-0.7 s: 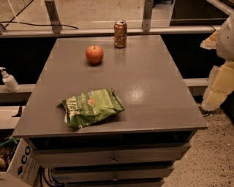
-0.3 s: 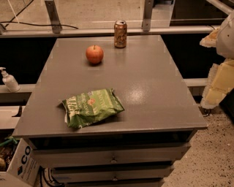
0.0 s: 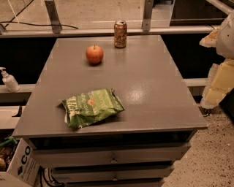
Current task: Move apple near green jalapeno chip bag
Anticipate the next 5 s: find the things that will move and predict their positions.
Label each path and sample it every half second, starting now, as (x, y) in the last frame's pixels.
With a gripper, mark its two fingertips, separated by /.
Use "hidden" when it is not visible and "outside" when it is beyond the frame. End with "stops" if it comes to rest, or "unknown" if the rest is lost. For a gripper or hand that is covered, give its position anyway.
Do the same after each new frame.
robot gripper: (205, 106)/(200, 43) (178, 93)/(175, 43) (157, 83)/(156, 43) (145, 79)/(145, 43) (142, 79)/(144, 43) (128, 75)/(134, 41) (115, 70)/(123, 39) (105, 66)/(115, 38) (100, 63)/(111, 39) (95, 62)/(107, 40) (91, 62)/(101, 44)

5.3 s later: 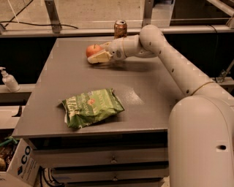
red apple: (95, 53) (100, 51) (107, 53) (112, 64) (115, 84) (117, 94) (118, 98) (121, 98) (131, 99) (132, 100) (135, 101)
robot gripper: (89, 60)/(98, 46) (94, 58)/(103, 44) (102, 62)/(112, 45) (104, 74)/(115, 54) (107, 95)/(118, 74) (109, 106)/(120, 85) (109, 109)/(121, 88) (112, 109)/(124, 89) (122, 110)/(135, 90) (124, 114)/(139, 89) (127, 124)/(148, 87)

